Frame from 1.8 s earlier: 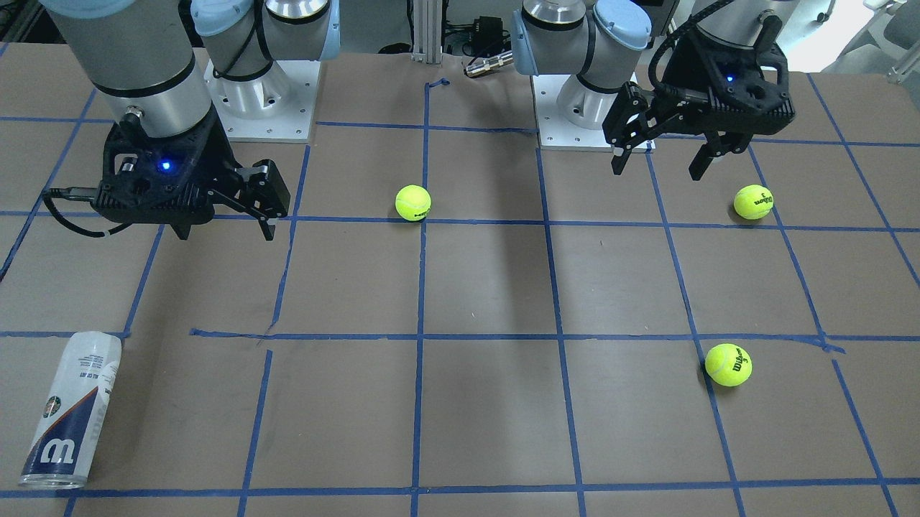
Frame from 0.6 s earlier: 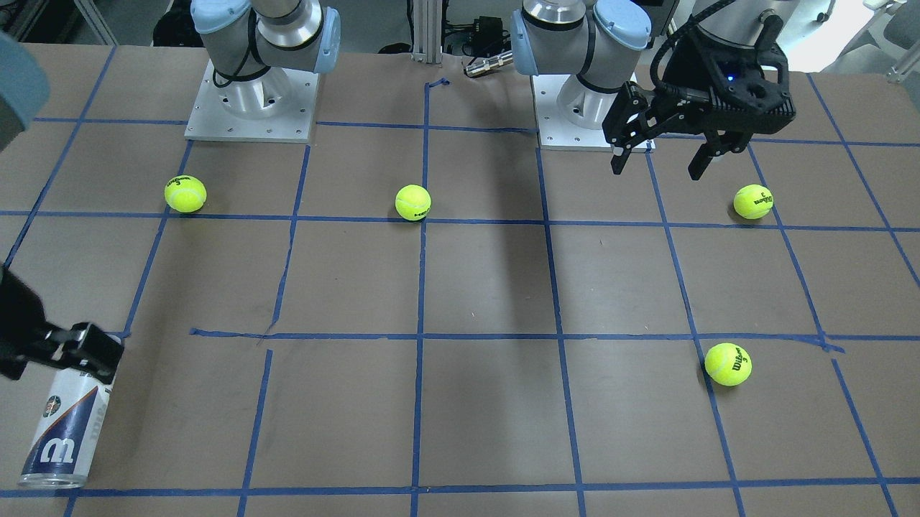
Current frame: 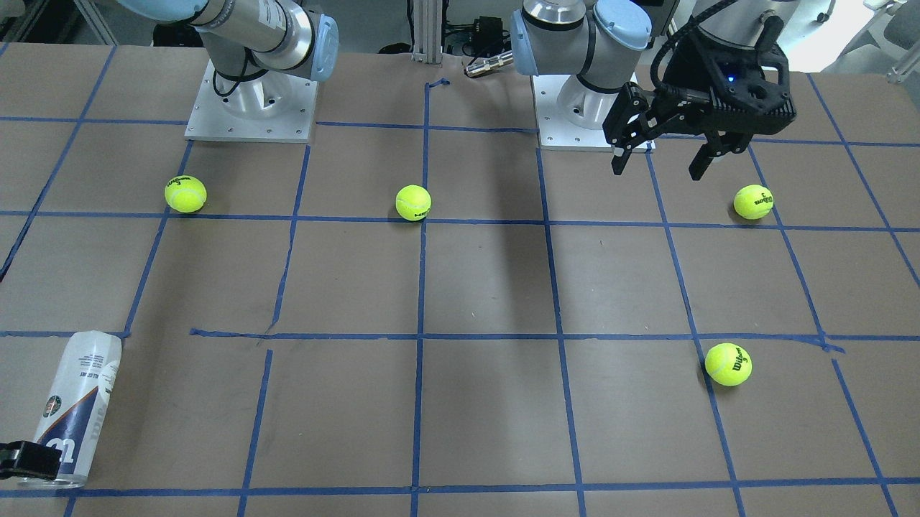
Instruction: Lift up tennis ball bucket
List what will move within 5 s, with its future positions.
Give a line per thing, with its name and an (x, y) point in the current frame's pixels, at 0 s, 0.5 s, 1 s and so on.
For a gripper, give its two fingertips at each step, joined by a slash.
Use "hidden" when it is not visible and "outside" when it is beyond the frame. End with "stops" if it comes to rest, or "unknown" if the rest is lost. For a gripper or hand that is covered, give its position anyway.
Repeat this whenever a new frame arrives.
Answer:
clear tennis ball can with white and blue label: (72, 409) (72, 409) (72, 407) (72, 405) (106, 395) (194, 373) (282, 351) (377, 365) (416, 362) (439, 353) (459, 348)
robot's right gripper: (51, 471)/outside (78, 474)/(12, 475) (88, 471)/(32, 471) (94, 466)/(45, 466) (91, 460)/(38, 463) (203, 418)/(147, 437) (360, 370)/(319, 408) (453, 364)/(432, 405) (504, 355)/(500, 395) (509, 332)/(513, 370) (508, 326)/(515, 362)

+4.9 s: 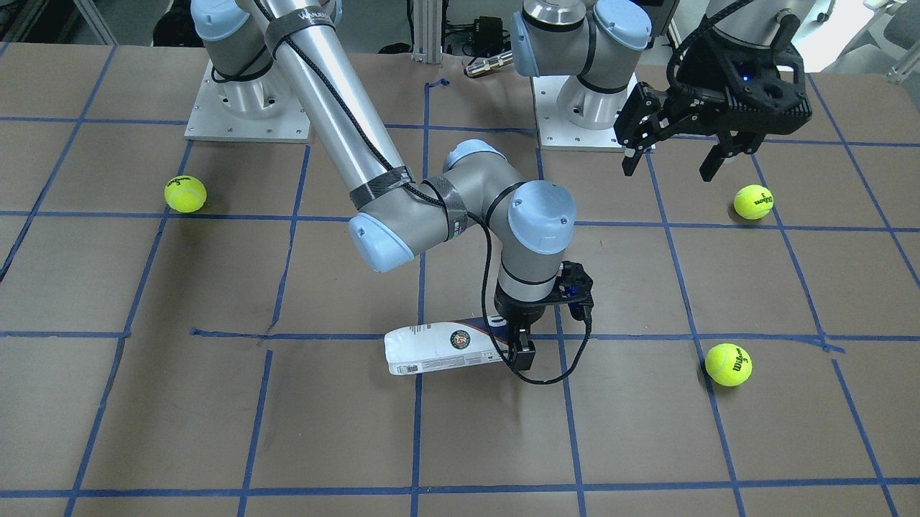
clear tennis ball can with white and blue label: (456, 346) (467, 351) (477, 356) (477, 356) (477, 356) (477, 356) (477, 356) (477, 356) (479, 354) (482, 348) (485, 343)
robot's left gripper: (700, 178)/(628, 173) (699, 178)/(628, 173) (699, 178)/(628, 173) (684, 188)/(615, 181) (625, 237)/(568, 229) (594, 308)/(545, 302) (560, 341)/(523, 337) (539, 333)/(507, 332) (520, 332)/(507, 331) (506, 318)/(500, 318) (491, 299)/(489, 299)
robot's right gripper: (505, 325)/(511, 362) (515, 323)/(523, 361) (509, 316)/(517, 363) (436, 361)/(420, 420) (330, 350)/(283, 412) (244, 331)/(177, 386) (212, 314)/(135, 359) (212, 289)/(133, 322) (213, 251)/(134, 272) (214, 189)/(132, 207) (230, 180)/(154, 198)

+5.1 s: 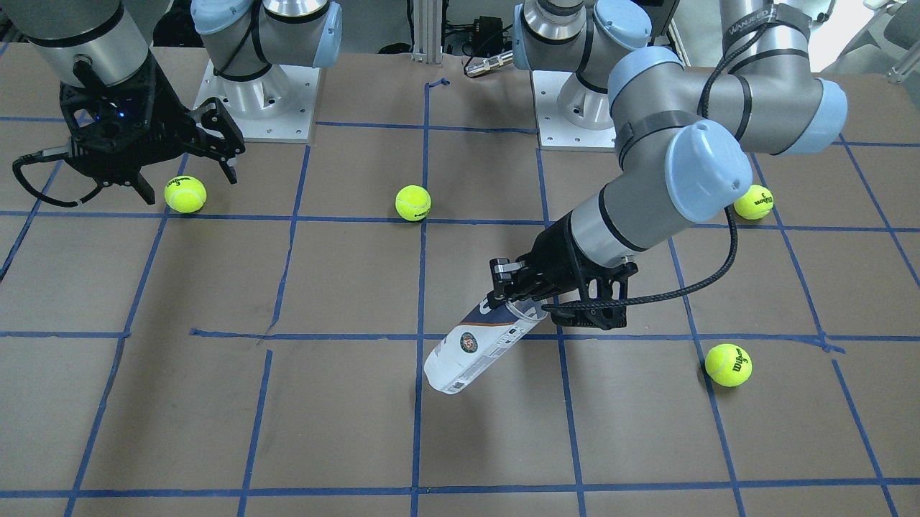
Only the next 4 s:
clear tennis ball can with white and blue label: (486, 342) (501, 356) (516, 371) (527, 380) (535, 384) (541, 388) stops
robot's left gripper: (494, 303)/(491, 303) (519, 319)/(516, 319) (512, 336)/(509, 335) (506, 339)/(503, 339) (514, 346)/(485, 344) (543, 335)/(473, 331) (579, 304)/(498, 303) (622, 252)/(540, 254) (653, 208)/(577, 208)

